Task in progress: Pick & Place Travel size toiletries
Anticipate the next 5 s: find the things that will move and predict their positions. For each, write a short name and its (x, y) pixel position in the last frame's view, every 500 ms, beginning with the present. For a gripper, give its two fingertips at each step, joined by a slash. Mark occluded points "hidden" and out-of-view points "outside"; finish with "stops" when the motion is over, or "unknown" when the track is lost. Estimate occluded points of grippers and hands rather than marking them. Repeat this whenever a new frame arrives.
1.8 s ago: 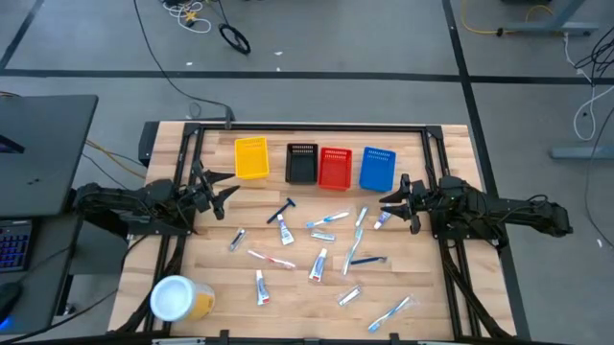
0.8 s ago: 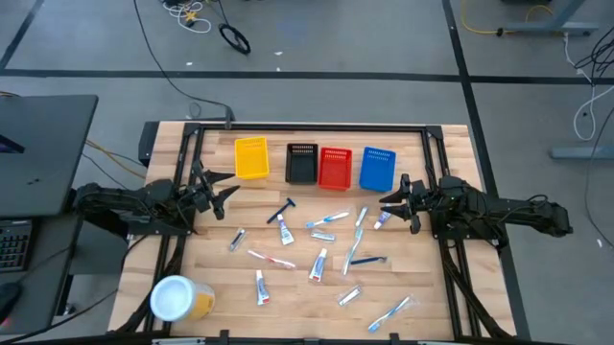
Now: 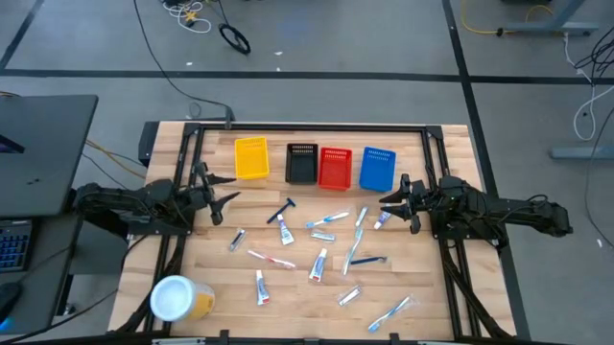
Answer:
dark blue razor: (281, 210) (281, 210) (281, 210) (281, 210) (281, 210) (281, 210) (281, 210) (281, 210) (280, 204) (279, 198) (274, 193)
robot's left gripper: (237, 181)/(241, 193) (236, 199)/(235, 212) (223, 175)/(226, 189) (237, 182)/(238, 192) (248, 185)/(251, 194) (260, 197)/(264, 206) (275, 207)/(278, 216) (272, 210)/(276, 218) (271, 207)/(272, 209) (272, 201)/(274, 202) (267, 198)/(268, 199)
robot's right gripper: (381, 208)/(380, 201) (381, 208)/(380, 201) (382, 183)/(384, 177) (382, 183)/(383, 178) (386, 172)/(388, 167) stops

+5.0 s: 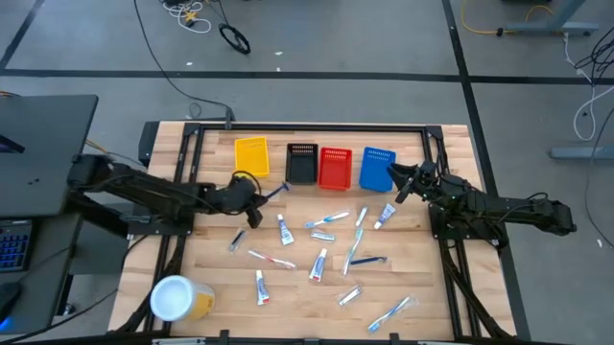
dark blue razor: (274, 193) (256, 159) (250, 156) (248, 162) (250, 166) stops
robot's left gripper: (267, 198)/(268, 199) (250, 167)/(252, 168) (247, 162)/(249, 163) (249, 164)/(252, 165) (249, 163)/(254, 166) (256, 154)/(263, 159) (286, 180)/(287, 190) (288, 220)/(285, 229) (287, 221)/(282, 232) (287, 222)/(280, 232) (283, 225)/(281, 230)

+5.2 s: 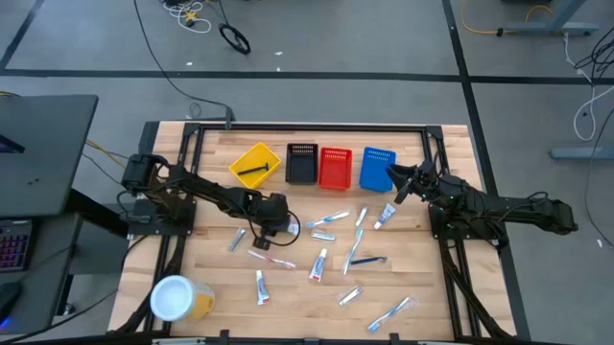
small toothpaste tube: (286, 226) (300, 201) (304, 173) (302, 162) (303, 165) stops
robot's left gripper: (284, 223)/(283, 228) (296, 200)/(296, 205) (303, 174)/(304, 178) (298, 162)/(301, 166) (298, 166)/(301, 171) (297, 161)/(302, 170) (288, 159)/(291, 169) (274, 153)/(279, 162) (272, 155)/(277, 164) (270, 158)/(275, 166) (268, 166)/(273, 175)
robot's right gripper: (386, 169)/(390, 165) (386, 169)/(390, 165) (386, 169)/(390, 165) (386, 169)/(390, 165) (386, 169)/(390, 165) (385, 170)/(389, 166) (375, 188)/(376, 181) (357, 197)/(357, 190) (333, 210)/(332, 202) (325, 235)/(325, 227) (326, 243)/(326, 235)

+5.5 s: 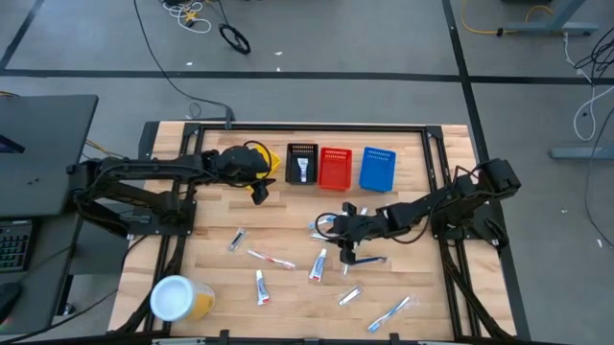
silver nail clipper: (323, 236) (324, 237) (325, 238) (325, 239) (329, 199) (332, 160) (333, 166) stops
robot's right gripper: (328, 241)/(328, 233) (330, 240)/(331, 233) (330, 240)/(331, 235) (325, 241)/(326, 237) (328, 193)/(330, 190) (335, 169)/(338, 166) (335, 171)/(339, 167) (327, 186)/(329, 179) (331, 218)/(330, 209) (333, 224)/(332, 216) (332, 221)/(332, 217)

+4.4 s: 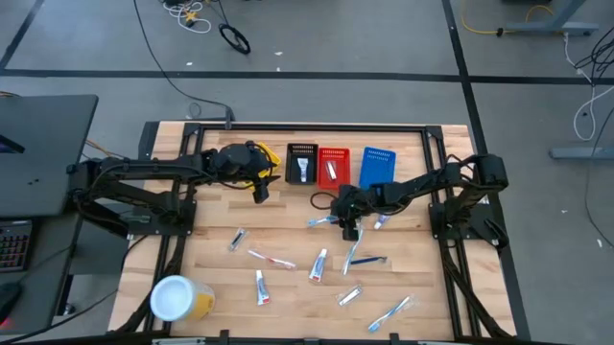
wrapped blue toothbrush: (331, 218) (330, 218) (328, 217) (346, 183) (373, 150) (375, 155) (372, 159) stops
robot's right gripper: (332, 224)/(332, 215) (332, 222)/(332, 217) (330, 219)/(330, 216) (350, 179)/(352, 176) (376, 153)/(379, 152) (373, 160)/(375, 159) (371, 161)/(376, 158) (348, 172)/(352, 167) (355, 236)/(353, 229) (358, 259)/(355, 252) (366, 261)/(365, 254)

